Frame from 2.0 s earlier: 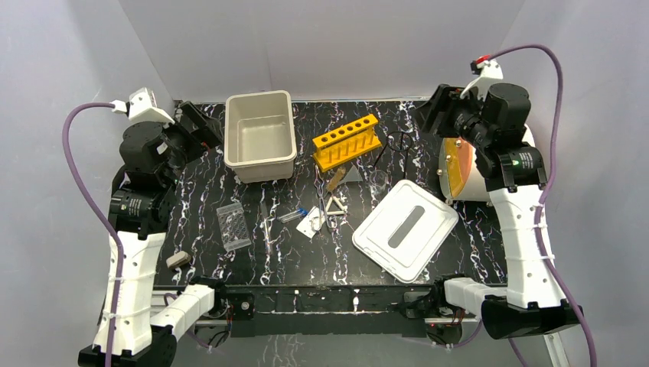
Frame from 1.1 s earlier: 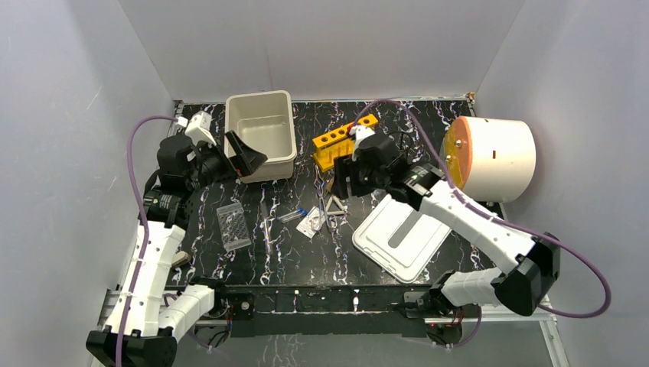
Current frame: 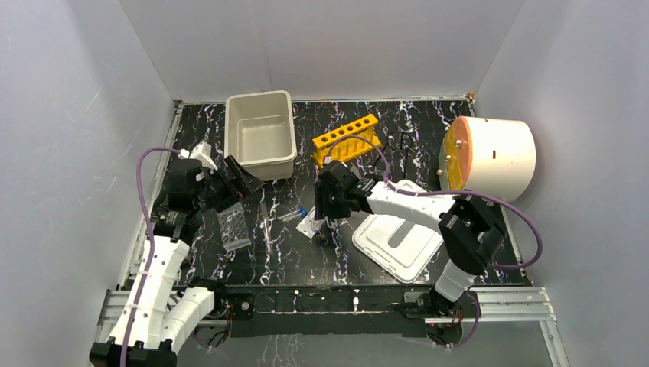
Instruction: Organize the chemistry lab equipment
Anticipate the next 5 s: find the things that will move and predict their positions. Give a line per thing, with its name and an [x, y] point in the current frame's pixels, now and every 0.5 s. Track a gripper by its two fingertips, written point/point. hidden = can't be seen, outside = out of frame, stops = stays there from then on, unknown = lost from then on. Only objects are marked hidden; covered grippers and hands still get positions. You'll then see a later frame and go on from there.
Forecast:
long glass test tube: [267, 227] [267, 227] [267, 227] [267, 227] [267, 227] [271, 226] [284, 224] [289, 230] [290, 230] [293, 225] [321, 183]
robot's left gripper: [241, 194]/[262, 181] [255, 222]/[271, 214] [258, 236]/[272, 231] [261, 243]/[274, 238] [263, 242]/[268, 241] [274, 240]/[279, 239] [285, 239]/[289, 239] [288, 239]/[292, 239] [289, 240]/[293, 240] [284, 232]/[303, 232] [283, 198]/[311, 195]
robot's right gripper: [316, 217]/[329, 216] [316, 216]/[330, 216] [319, 213]/[333, 214] [319, 213]/[333, 214] [320, 212]/[334, 212] [314, 214]/[329, 215] [296, 213]/[311, 216] [286, 207]/[300, 212] [290, 201]/[296, 204] [296, 194]/[299, 196] [332, 139]/[336, 139]

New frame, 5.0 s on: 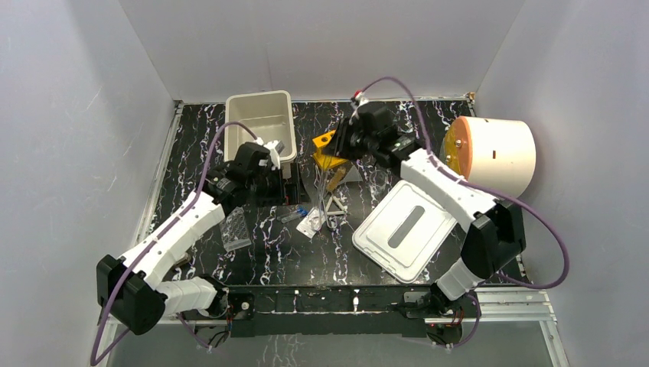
long glass test tube: [322, 181] [364, 131] [380, 117] [381, 112] [376, 111] [374, 112] stops
robot's left gripper: [283, 203]/[310, 201] [282, 194]/[310, 189] [290, 181]/[318, 177] [298, 162]/[325, 159] [299, 163]/[326, 161] [300, 165]/[326, 164] [298, 166]/[325, 165] [297, 168]/[324, 167] [297, 168]/[324, 167] [296, 167]/[324, 166] [289, 166]/[318, 165]
robot's right gripper: [323, 152]/[327, 153] [369, 94]/[375, 95] [385, 73]/[390, 73] [380, 72]/[385, 72] [375, 79]/[380, 79] [371, 84]/[376, 84] [371, 90]/[376, 89] [370, 99]/[374, 99] [369, 101]/[374, 101] [359, 106]/[380, 104] [363, 86]/[389, 86]

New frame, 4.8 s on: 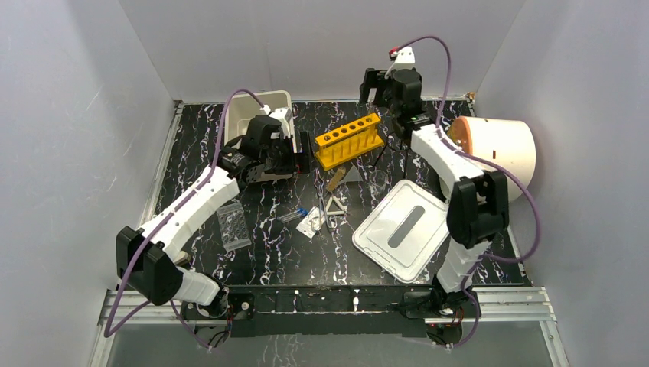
robot's left gripper: [289, 166]/[318, 165] [280, 173]/[308, 170] [260, 200]/[279, 193] [258, 219]/[274, 211] [243, 217]/[264, 205] [238, 216]/[260, 204] [237, 216]/[259, 203] [236, 218]/[258, 204] [243, 225]/[264, 212] stops
robot's right gripper: [363, 86]/[389, 86] [356, 129]/[376, 129] [317, 191]/[332, 191] [302, 205]/[315, 208] [298, 209]/[312, 212] [298, 209]/[307, 210] [296, 212]/[307, 212] [298, 213]/[304, 212] [293, 214]/[300, 213] [295, 217]/[302, 217] [291, 217]/[293, 217]

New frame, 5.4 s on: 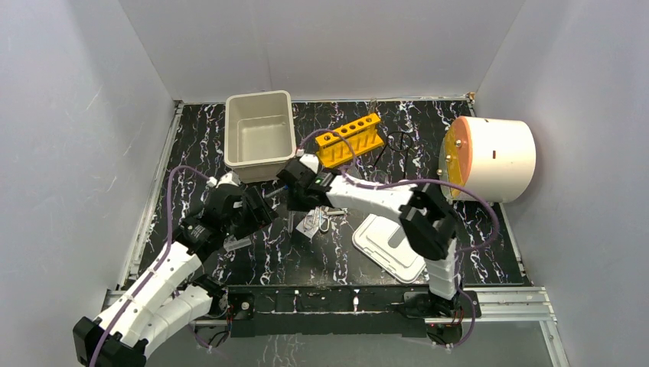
blue-capped tube: [276, 192] [288, 186] [295, 186] [300, 188] [303, 188] [290, 183] [233, 201] hidden hidden hidden hidden
blue-capped tube: [291, 219] [286, 198] [283, 196] [282, 196] [281, 196] [281, 196] hidden hidden [281, 196] stops
robot's left gripper: [258, 225]/[277, 215] [296, 209]/[303, 207] [301, 206]/[303, 205] [301, 204]/[304, 204] [301, 206]/[303, 207] [267, 180]/[290, 176] [169, 122]/[197, 103] [142, 123]/[173, 103] [131, 128]/[163, 107] [134, 131]/[167, 111] [134, 134]/[167, 114]
robot's right gripper: [291, 207]/[294, 207] [296, 181]/[298, 182] [294, 184]/[297, 184] [296, 181]/[307, 184] [300, 185]/[303, 186] [306, 175]/[308, 175] [270, 178]/[272, 177] [214, 194]/[216, 192] [204, 204]/[206, 202] [206, 204]/[208, 202] [209, 204]/[211, 201]

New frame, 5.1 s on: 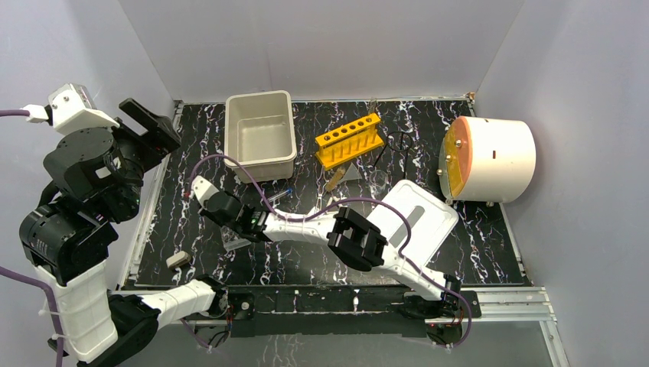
robot's left gripper: [135, 136]/[167, 116] [135, 137]/[167, 117] [135, 137]/[168, 117] [137, 137]/[172, 115] [174, 152]/[211, 138] [253, 199]/[273, 204] [265, 197]/[281, 207] [271, 193]/[285, 204] [276, 197]/[291, 207] [283, 203]/[288, 206] [281, 204]/[285, 206]
robot's right gripper: [212, 207]/[213, 205] [213, 205]/[215, 203] [217, 207]/[221, 203] [212, 215]/[228, 200] [251, 196]/[268, 189] [318, 187]/[334, 189] [339, 183]/[354, 186] [342, 181]/[357, 184] [347, 180]/[362, 183] stops

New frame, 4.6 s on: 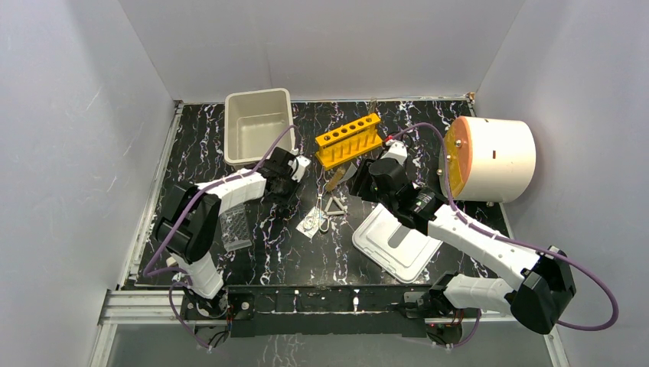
blue-capped tube: hidden hidden hidden [288, 190] [293, 188] [297, 187] [299, 186] [300, 186] [260, 198] [226, 208] [225, 210]
robot's left gripper: [283, 203]/[288, 205] [281, 204]/[285, 206] [277, 202]/[280, 203] [284, 197]/[286, 199] [287, 200]/[289, 201] [287, 198]/[290, 199] [284, 195]/[293, 200] [243, 143]/[276, 146] [175, 115]/[212, 100] [165, 123]/[207, 110] [166, 125]/[210, 114]
robot's right gripper: [349, 181]/[363, 184] [350, 183]/[363, 186] [346, 183]/[362, 186] [309, 187]/[326, 192] [296, 175]/[309, 182] [294, 184]/[302, 188] [293, 182]/[295, 183] [300, 172]/[302, 172] [233, 194]/[235, 192] [220, 202]/[222, 199] [218, 203]/[219, 201]

